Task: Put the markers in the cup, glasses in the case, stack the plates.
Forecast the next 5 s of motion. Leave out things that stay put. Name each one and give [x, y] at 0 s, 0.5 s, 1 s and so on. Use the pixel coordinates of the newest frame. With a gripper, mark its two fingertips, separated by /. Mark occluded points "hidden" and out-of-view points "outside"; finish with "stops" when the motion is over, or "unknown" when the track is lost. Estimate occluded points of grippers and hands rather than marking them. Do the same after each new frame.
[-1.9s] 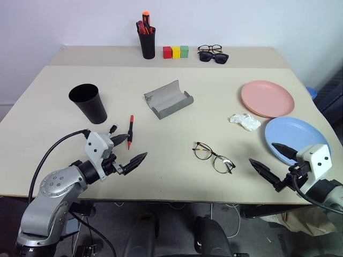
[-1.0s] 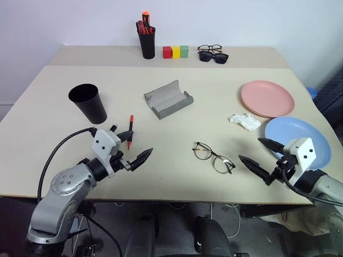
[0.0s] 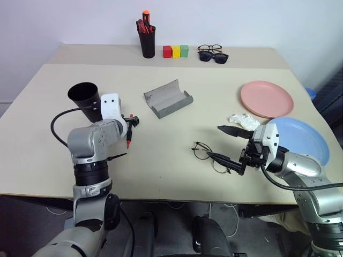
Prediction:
red and black marker: [130, 132] [130, 132] [106, 90] [81, 49] [77, 81] [74, 96] [82, 95] [82, 94] hidden hidden hidden
white marker with black cap: hidden hidden hidden [106, 137] [106, 137] [100, 139] [102, 139] [113, 138] [101, 65] [74, 66] [75, 78]
blue plate: [297, 142] [297, 142] [297, 142] [297, 142] [297, 142] [290, 140] stops
left gripper: [110, 119]/[136, 121] [126, 124]/[132, 124] [102, 81]/[107, 81] [77, 37]/[83, 38] [83, 54]/[101, 58] [104, 85]/[128, 92] [98, 124]/[111, 130] [112, 130]/[118, 133] [101, 57]/[105, 58] [70, 59]/[75, 59] [71, 71]/[77, 72]
right gripper: [217, 127]/[206, 152] [219, 130]/[207, 154] [210, 122]/[199, 146] [202, 114]/[190, 139] [200, 114]/[189, 138] [197, 114]/[186, 139] [192, 111]/[182, 137] [195, 112]/[183, 137] [196, 109]/[184, 134] stops

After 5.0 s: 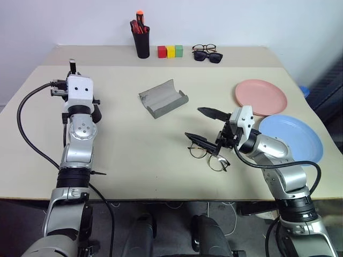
white marker with black cap: [75, 78] [80, 104] stops
gray glasses case: [163, 100] [165, 100] [167, 100] [169, 101] [173, 109] [163, 134] [180, 140] [169, 138] [169, 138] [168, 136] [167, 135]
round thin-framed glasses: [208, 156] [208, 156] [211, 156] [212, 156] [212, 156] [212, 156] [219, 157] stops
left gripper: [71, 71]/[77, 72] [91, 62]/[119, 65] [144, 96]/[159, 102] [171, 114]/[177, 118] [170, 120]/[173, 124] [152, 145]/[154, 149] [168, 152]/[170, 157] [158, 151]/[161, 156] [158, 149]/[161, 156] [160, 140]/[163, 154] [157, 142]/[159, 163]
right gripper: [197, 109]/[185, 133] [205, 115]/[191, 138] [229, 129]/[210, 150] [251, 144]/[229, 164] [252, 142]/[231, 162] [246, 141]/[226, 162] [241, 141]/[223, 161] [244, 148]/[225, 169] [249, 154]/[230, 174] [240, 155]/[224, 173] [229, 153]/[217, 168]

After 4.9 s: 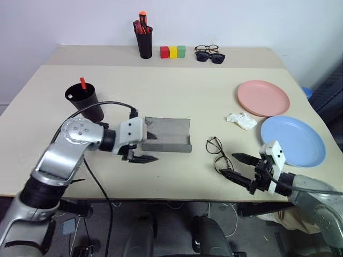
left gripper: [158, 138]/[159, 159] [157, 157]/[159, 180] [157, 159]/[161, 181] [157, 158]/[161, 180] [152, 159]/[157, 180] [150, 160]/[155, 180] [152, 162]/[157, 182] [152, 163]/[158, 183] [151, 163]/[154, 185] stops
right gripper: [232, 155]/[218, 170] [221, 148]/[212, 161] [223, 147]/[215, 159] [224, 148]/[215, 158] [235, 135]/[223, 143] [238, 135]/[223, 143] [232, 143]/[215, 151] [228, 148]/[210, 156] [228, 150]/[210, 157] [223, 149]/[211, 155] [217, 148]/[212, 152]

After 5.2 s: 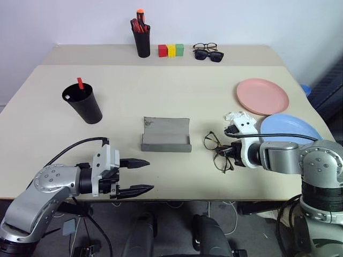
gray glasses case: [166, 135] [163, 136] [163, 136] [163, 136] [165, 135] [167, 137] [167, 138] [167, 148] [169, 153] stops
round thin-framed glasses: [219, 152] [193, 109] [165, 116] [163, 123] [164, 137] [166, 138] [166, 139] hidden hidden hidden hidden
blue plate: [293, 139] [289, 137] [289, 137] [289, 137] [292, 138] [293, 140] [293, 140] [293, 140] [294, 141] [291, 136] [282, 119]
left gripper: [151, 163]/[154, 186] [150, 163]/[153, 186] [148, 168]/[151, 191] [144, 168]/[148, 191] [139, 150]/[146, 171] [147, 127]/[153, 138] [160, 116]/[163, 119] [166, 137]/[167, 140] [196, 126]/[199, 134] [209, 118]/[218, 141] [206, 117]/[216, 140]
right gripper: [218, 147]/[215, 150] [193, 107]/[191, 109] [165, 114]/[163, 117] [164, 122]/[162, 125] [195, 117]/[180, 132] [226, 130]/[208, 145] [249, 144]/[227, 161] [261, 145]/[236, 157] [279, 145]/[254, 150] [270, 137]/[251, 141] [261, 120]/[247, 124]

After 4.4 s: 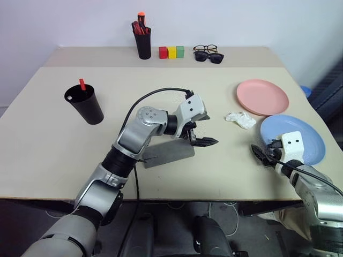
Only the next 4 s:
red and black marker: [87, 95] [84, 96] [82, 97] stops
white marker with black cap: [81, 105] [79, 107] [76, 108] stops
blue plate: [293, 140] [284, 122] [275, 105] [264, 95] [259, 94] stops
crumpled white tissue: [241, 120] [240, 119] [238, 119] [237, 118] [237, 118] [237, 118] [240, 105] [246, 97] [248, 99]
left gripper: [210, 118]/[219, 141] [206, 117]/[217, 141] [203, 117]/[214, 140] [195, 116]/[208, 138] [187, 122]/[200, 144] [184, 121]/[196, 144] [182, 121]/[194, 143] [173, 112]/[189, 131] [158, 113]/[176, 128]
right gripper: [272, 140]/[251, 145] [262, 123]/[248, 127] [253, 106]/[245, 110] [241, 93]/[238, 97] [241, 107]/[227, 114] [235, 115]/[228, 118] [238, 104]/[234, 106] [254, 84]/[248, 91] [257, 96]/[244, 105]

